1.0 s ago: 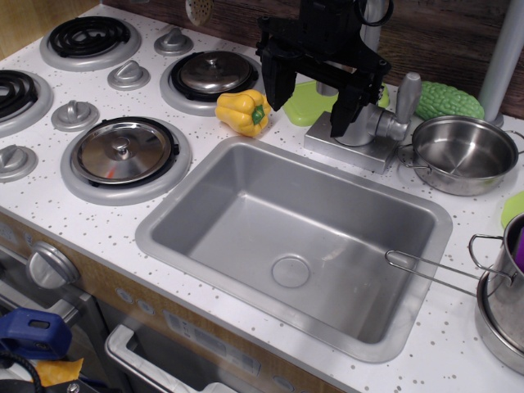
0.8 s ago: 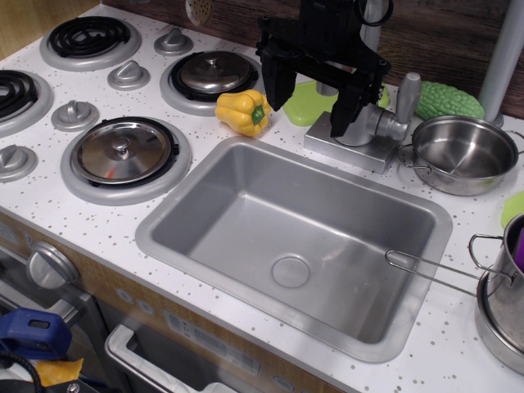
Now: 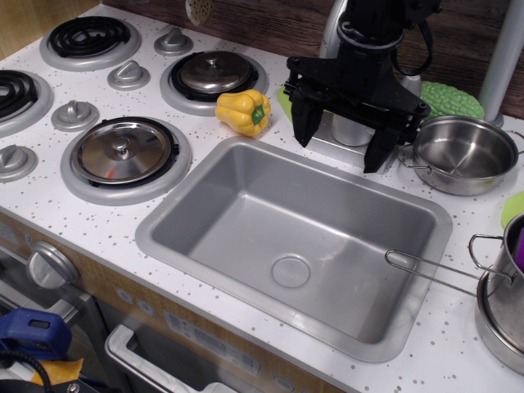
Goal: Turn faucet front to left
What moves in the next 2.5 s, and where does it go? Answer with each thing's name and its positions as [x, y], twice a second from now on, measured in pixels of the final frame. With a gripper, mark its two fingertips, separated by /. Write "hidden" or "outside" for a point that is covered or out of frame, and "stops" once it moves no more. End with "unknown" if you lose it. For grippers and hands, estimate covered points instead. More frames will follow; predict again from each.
gray curved faucet spout: [349, 43] [349, 43] [349, 43] [333, 39] [325, 36] [324, 35]
black robot gripper: [304, 147]/[368, 173] [332, 125]/[397, 156] [351, 96]/[413, 128] [320, 81]/[376, 112] [285, 72]/[330, 102] [279, 69]/[318, 99]

